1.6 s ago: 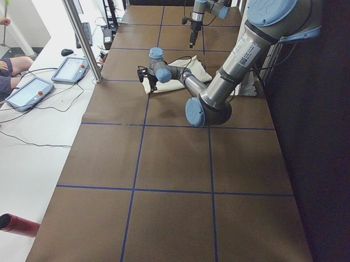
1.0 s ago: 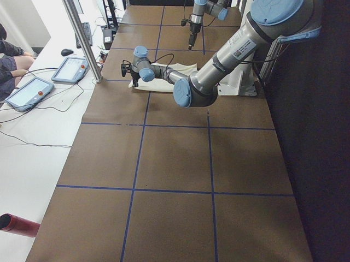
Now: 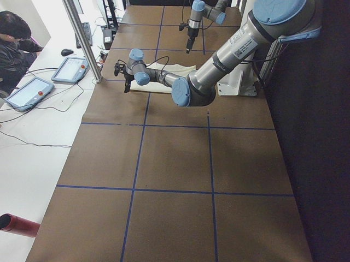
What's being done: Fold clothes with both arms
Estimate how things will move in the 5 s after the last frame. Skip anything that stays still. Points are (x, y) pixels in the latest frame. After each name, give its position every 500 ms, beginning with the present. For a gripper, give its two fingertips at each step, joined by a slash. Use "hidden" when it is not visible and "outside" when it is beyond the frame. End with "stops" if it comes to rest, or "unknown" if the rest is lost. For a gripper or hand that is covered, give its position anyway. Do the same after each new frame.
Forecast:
robot's left gripper: (126, 92)/(127, 83) (135, 91)/(137, 81) (139, 92)/(141, 81) (140, 92)/(141, 82) (140, 92)/(142, 81) (141, 91)/(143, 81) stops
robot's right gripper: (187, 54)/(190, 50) (185, 63)/(187, 56) (189, 70)/(190, 62) (193, 70)/(193, 63) (193, 69)/(193, 61) (192, 66)/(191, 58) (188, 59)/(189, 51) (176, 61)/(176, 53) (169, 68)/(170, 59) stops

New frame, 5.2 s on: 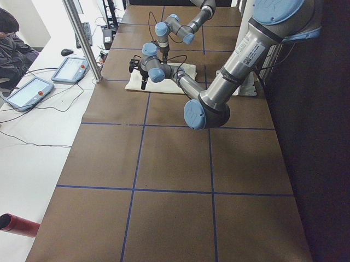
robot's left gripper: (143, 89)/(145, 79) (143, 90)/(145, 79) (151, 88)/(152, 77) (178, 89)/(175, 78) (193, 90)/(188, 82) (194, 93)/(190, 85) (195, 95)/(190, 88) (194, 94)/(191, 90) (192, 90)/(192, 89) (193, 86)/(193, 86) (194, 84)/(193, 83)
robot's right gripper: (166, 65)/(167, 56) (161, 59)/(161, 51) (160, 53)/(161, 46) (171, 45)/(172, 40) (174, 46)/(175, 41) (175, 47)/(176, 42) (175, 47)/(176, 42) (175, 47)/(176, 42) (175, 47)/(176, 42) (177, 50)/(180, 45) (184, 61)/(190, 57)

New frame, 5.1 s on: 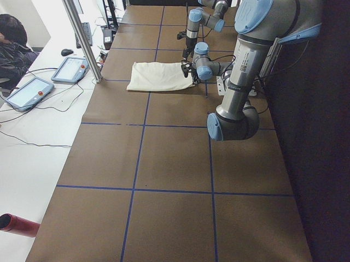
cream folded shirt: (161, 76) (162, 76) (162, 76) (162, 76) (162, 76) (162, 76) (166, 76) (171, 77) (176, 78) (169, 78) (163, 79)
robot's left gripper: (194, 84)/(193, 83) (194, 83)/(194, 82) (194, 82)/(194, 81) (194, 81)/(194, 81) (194, 81)/(194, 81) (194, 81)/(194, 80) (196, 79)/(195, 78) (209, 75)/(209, 74) (207, 73)/(207, 73) (181, 70)/(180, 69) (157, 77)/(157, 76)
robot's right gripper: (185, 62)/(191, 58) (190, 69)/(197, 64) (190, 71)/(197, 66) (191, 72)/(198, 66) (191, 71)/(196, 67) (191, 69)/(192, 68) (191, 67)/(191, 66) (201, 64)/(201, 63) (199, 62)/(199, 62) (177, 57)/(178, 57) (155, 64)/(155, 64)

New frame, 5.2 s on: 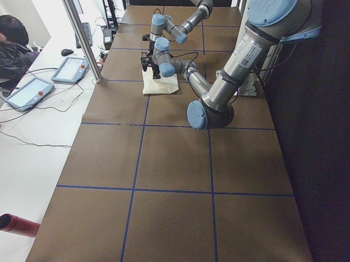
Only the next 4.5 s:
robot's left gripper: (153, 79)/(153, 78) (143, 86)/(142, 80) (135, 92)/(136, 80) (135, 96)/(135, 83) (117, 121)/(122, 107) (112, 162)/(124, 148) (133, 181)/(144, 166) (141, 191)/(150, 174) (150, 190)/(159, 172) (151, 196)/(160, 177)
robot's right gripper: (151, 66)/(151, 66) (143, 64)/(148, 63) (140, 59)/(148, 57) (142, 48)/(147, 42) (146, 18)/(147, 12) (163, 1)/outside outside stops

